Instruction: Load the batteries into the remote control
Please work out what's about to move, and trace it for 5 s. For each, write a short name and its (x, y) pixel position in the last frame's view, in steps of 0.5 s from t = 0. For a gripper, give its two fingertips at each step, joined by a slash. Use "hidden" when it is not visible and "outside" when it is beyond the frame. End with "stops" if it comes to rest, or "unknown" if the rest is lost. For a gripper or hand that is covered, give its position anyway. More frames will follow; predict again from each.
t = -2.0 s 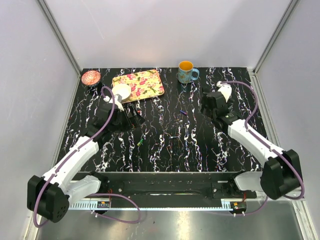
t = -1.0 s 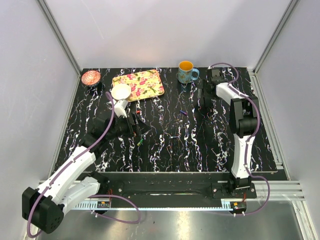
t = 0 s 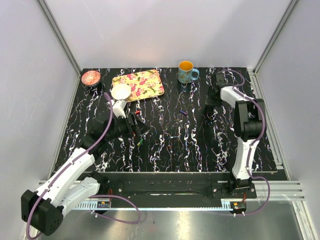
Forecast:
black remote control: (209, 101) (175, 107) (160, 122) (159, 124) (159, 124) (159, 124) (159, 124) (159, 124) (157, 115) (155, 110) (153, 110)
left gripper: (150, 128)/(142, 120) (142, 124)/(135, 120) (134, 124)/(129, 131) (138, 125)/(132, 131) (155, 119)/(146, 122) (168, 115)/(156, 116) (168, 122)/(155, 123) (164, 123)/(156, 123) (161, 110)/(156, 112) (156, 104)/(153, 106) (153, 104)/(151, 106)
right gripper: (206, 105)/(211, 106) (171, 113)/(178, 114) (156, 127)/(164, 127) (156, 133)/(169, 133) (177, 131)/(187, 135) (190, 131)/(198, 136) (188, 132)/(196, 136) (187, 132)/(195, 136) (179, 126)/(185, 136) (167, 122)/(172, 129) (157, 122)/(161, 125)

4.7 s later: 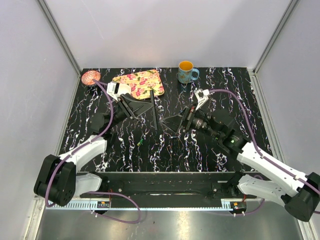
black remote control: (154, 110) (153, 111) (153, 111) (160, 108) (168, 110) (167, 116) (166, 118) (166, 118) (157, 117) (148, 116) (148, 117)
left gripper: (154, 104)/(151, 106) (153, 104)/(151, 106) (153, 105)/(150, 107) (152, 102)/(146, 114) (159, 108)/(152, 114) (168, 115)/(161, 110) (170, 114)/(164, 115) (170, 114)/(165, 115) (160, 110)/(156, 114) (151, 108)/(147, 113) (150, 109)/(147, 114)
right gripper: (161, 121)/(165, 124) (154, 123)/(158, 126) (151, 125)/(155, 127) (158, 122)/(162, 124) (166, 123)/(170, 125) (166, 127)/(170, 129) (164, 130)/(169, 132) (163, 129)/(169, 134) (164, 128)/(170, 133) (159, 124)/(163, 128) (152, 122)/(156, 126)

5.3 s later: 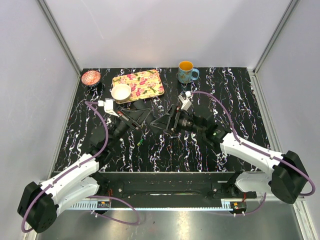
black remote control: (148, 117) (147, 116) (148, 117) (149, 118) (152, 118) (155, 119) (155, 119) (155, 119) (155, 119) (152, 120) (145, 133)
black battery cover: (156, 128) (155, 128) (156, 129) (157, 130) (160, 130) (162, 130) (162, 130) (162, 130) (163, 131) (172, 131) (203, 128)
left gripper: (150, 109)/(147, 114) (150, 109)/(147, 114) (150, 109)/(147, 114) (151, 111)/(148, 115) (155, 111)/(151, 115) (158, 111)/(154, 115) (158, 112)/(154, 115) (158, 112)/(154, 115) (158, 112)/(154, 116) (155, 114)/(151, 117) (149, 126)/(145, 130)
right gripper: (150, 123)/(154, 127) (151, 122)/(154, 125) (151, 124)/(155, 126) (151, 124)/(155, 128) (156, 126)/(162, 134) (159, 128)/(165, 138) (159, 129)/(165, 137) (160, 130)/(165, 137) (161, 130)/(165, 137) (169, 130)/(173, 134) (200, 129)/(206, 130)

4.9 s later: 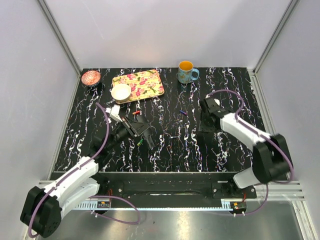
black battery cover: (203, 128) (203, 121) stops
right gripper: (200, 130)/(206, 131) (201, 123)/(206, 123) (197, 121)/(209, 123) (188, 109)/(198, 111) (181, 111)/(191, 113) (178, 111)/(190, 114) (179, 110)/(189, 113) stops

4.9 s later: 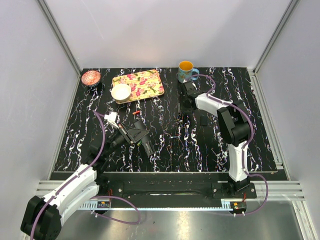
black remote control: (144, 137) (144, 137) (144, 137) (144, 137) (144, 137) (144, 137) (144, 137) (144, 137) (144, 137) (147, 135) (155, 130)
blue and purple battery: hidden (183, 109) (183, 109) (183, 109) (183, 110) (183, 110) (183, 110) (183, 110) (184, 110) (183, 113) (179, 123)
left gripper: (149, 131)/(143, 135) (149, 131)/(143, 135) (149, 131)/(143, 135) (149, 131)/(143, 135) (149, 131)/(143, 135) (149, 131)/(143, 135) (149, 131)/(143, 135) (149, 131)/(143, 135) (149, 131)/(143, 135) (151, 130)/(146, 133) (158, 124)/(154, 127)
right gripper: (181, 112)/(187, 112) (181, 102)/(189, 105) (179, 102)/(189, 105) (178, 106)/(189, 108) (179, 107)/(188, 108) (180, 107)/(187, 108) (181, 107)/(187, 108) (181, 107)/(186, 108) (182, 107)/(186, 108) (181, 111)/(185, 112) (177, 120)/(180, 123)

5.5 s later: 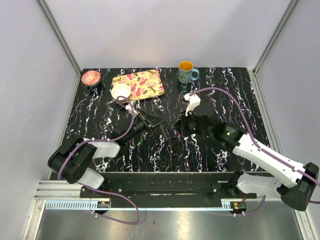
black remote control: (163, 124) (164, 122) (164, 121) (164, 120) (164, 120) (164, 120) (163, 119) stops
blue and purple battery: (175, 133) (170, 132) (168, 131) (167, 131) (168, 132) hidden hidden hidden (168, 128) stops
left gripper: (166, 119)/(161, 121) (167, 116)/(162, 119) (167, 115)/(163, 118) (168, 114)/(163, 118) (168, 114)/(163, 118) (167, 114)/(162, 118) (166, 113)/(162, 117) (166, 112)/(162, 116) stops
right gripper: (174, 130)/(177, 133) (169, 129)/(172, 132) (167, 127)/(170, 131) (166, 127)/(169, 131) (166, 128)/(169, 132) (166, 129)/(170, 135) (164, 128)/(168, 136) (164, 127)/(168, 135) (167, 123)/(173, 135) (165, 123)/(173, 134) (163, 124)/(173, 134)

